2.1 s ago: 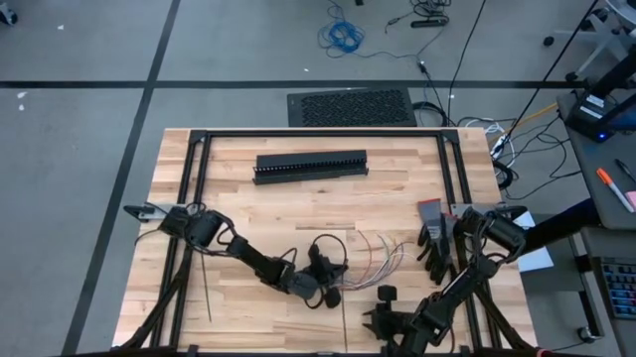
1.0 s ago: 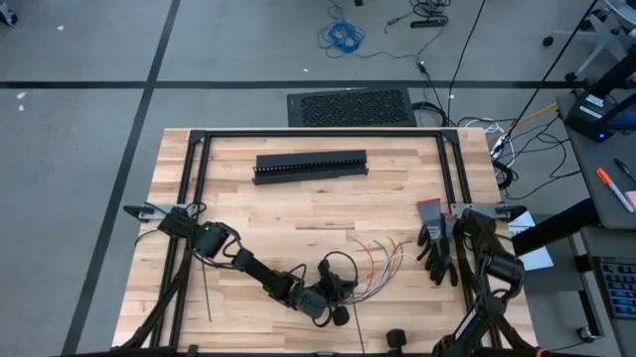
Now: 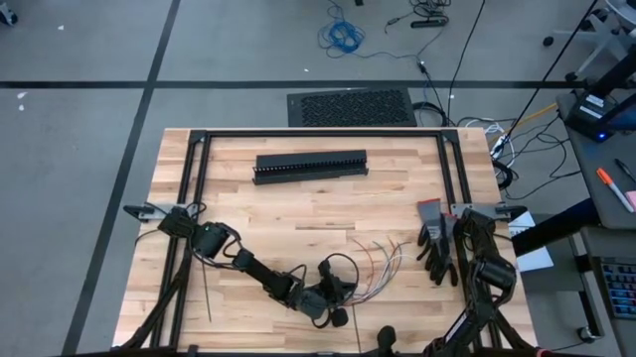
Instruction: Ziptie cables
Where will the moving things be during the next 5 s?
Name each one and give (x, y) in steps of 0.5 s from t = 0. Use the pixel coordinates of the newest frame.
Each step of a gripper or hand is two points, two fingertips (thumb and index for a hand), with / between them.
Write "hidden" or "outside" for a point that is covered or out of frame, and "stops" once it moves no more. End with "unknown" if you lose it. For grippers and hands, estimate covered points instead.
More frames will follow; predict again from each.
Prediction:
gray zip tie: (355, 321) (354, 321) (353, 321) (352, 321) (353, 321) (354, 321) (354, 318) (353, 315) (351, 311) stops
robot's left gripper: (356, 287)/(356, 287) (357, 287)/(357, 287) (357, 287)/(357, 287) (357, 286)/(357, 286) (357, 286)/(357, 286) (357, 285)/(357, 285) (354, 289)/(354, 289) (351, 289)/(351, 289) (345, 294)/(345, 294) (342, 290)/(342, 290) (349, 286)/(349, 286)
robot's right gripper: outside/(361, 355) outside outside/(351, 355) outside/(345, 355) outside (347, 355)/(347, 355) (346, 340)/(346, 340) (347, 317)/(347, 317) (347, 315)/(347, 315) (353, 318)/(353, 318) (350, 313)/(350, 313)

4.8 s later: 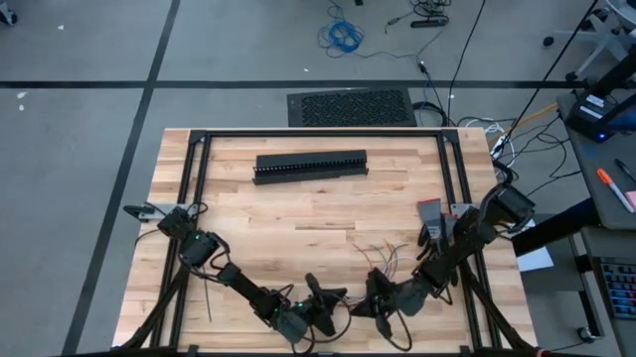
gray zip tie: (349, 308) (348, 305) (347, 302) (346, 300) (344, 297) (344, 295) (343, 294) (342, 294) stops
robot's left gripper: (347, 289)/(347, 289) (348, 281)/(348, 281) (346, 283)/(346, 283) (344, 284)/(344, 284) (342, 280)/(342, 280) (340, 277)/(340, 277) stops
robot's right gripper: (351, 313)/(351, 313) (349, 312)/(349, 312) (348, 306)/(348, 306) (347, 304)/(347, 304) (346, 302)/(346, 302) (342, 297)/(342, 297) (343, 299)/(343, 299) (343, 298)/(343, 298) (341, 296)/(341, 295) stops

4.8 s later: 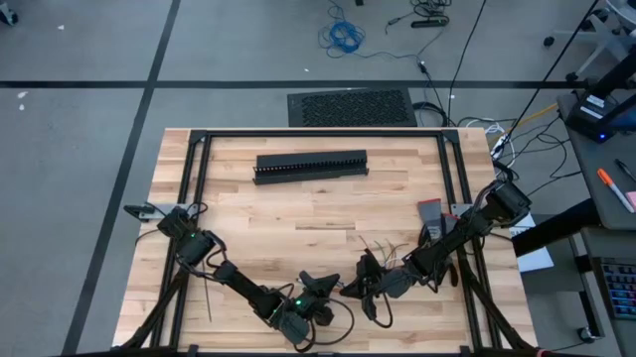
robot's left gripper: (338, 276)/(338, 276) (336, 273)/(336, 273) (337, 271)/(337, 271) (337, 274)/(337, 274) (337, 274)/(337, 274) (337, 279)/(337, 279) (338, 280)/(338, 280) (339, 276)/(339, 276) (346, 277)/(346, 277) (350, 279)/(350, 280) (352, 280)/(352, 281)
robot's right gripper: (339, 292)/(339, 292) (340, 293)/(340, 293) (341, 292)/(341, 292) (339, 288)/(339, 288) (341, 294)/(341, 294) (343, 291)/(343, 291) (343, 286)/(343, 286) (351, 293)/(351, 293) (352, 293)/(352, 293) stops

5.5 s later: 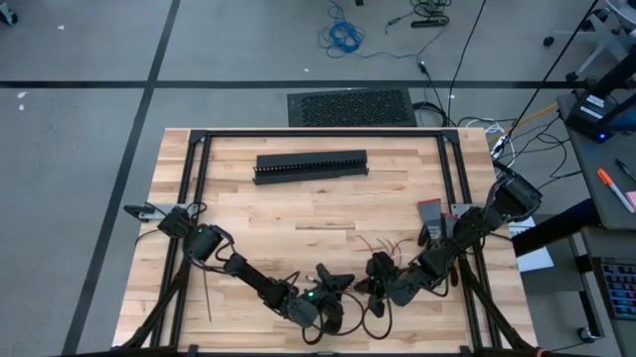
robot's left gripper: (354, 278)/(354, 279) (354, 277)/(355, 282) (353, 272)/(355, 281) (353, 266)/(355, 273) (353, 263)/(356, 271) (355, 266)/(355, 267) (355, 270)/(355, 270) (354, 287)/(354, 287) (355, 284)/(355, 284) (356, 287)/(356, 287) (355, 294)/(355, 294)
robot's right gripper: (354, 287)/(354, 287) (352, 283)/(352, 283) (353, 280)/(353, 280) (354, 276)/(354, 276) (354, 277)/(354, 277) (355, 278)/(355, 278) (354, 294)/(354, 294) (352, 295)/(352, 295) (352, 297)/(352, 297) (352, 299)/(352, 299) (350, 310)/(350, 310)

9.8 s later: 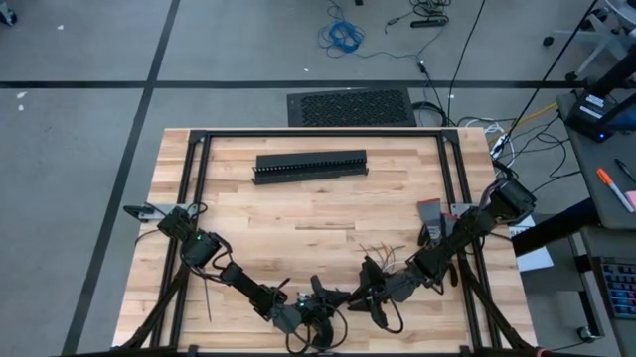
gloved human hand: outside outside outside (62, 300)/(69, 309) (133, 143)/(135, 152) (136, 65)/(134, 75) (162, 17)/(164, 27) outside outside outside outside
robot's right gripper: (347, 307)/(346, 299) (351, 307)/(351, 300) (351, 313)/(351, 306) (349, 308)/(349, 308) (345, 305)/(345, 305) (342, 298)/(342, 298) (343, 293)/(343, 293) (348, 308)/(348, 302) (357, 307)/(358, 295) (352, 299)/(352, 289) (347, 297)/(347, 290)

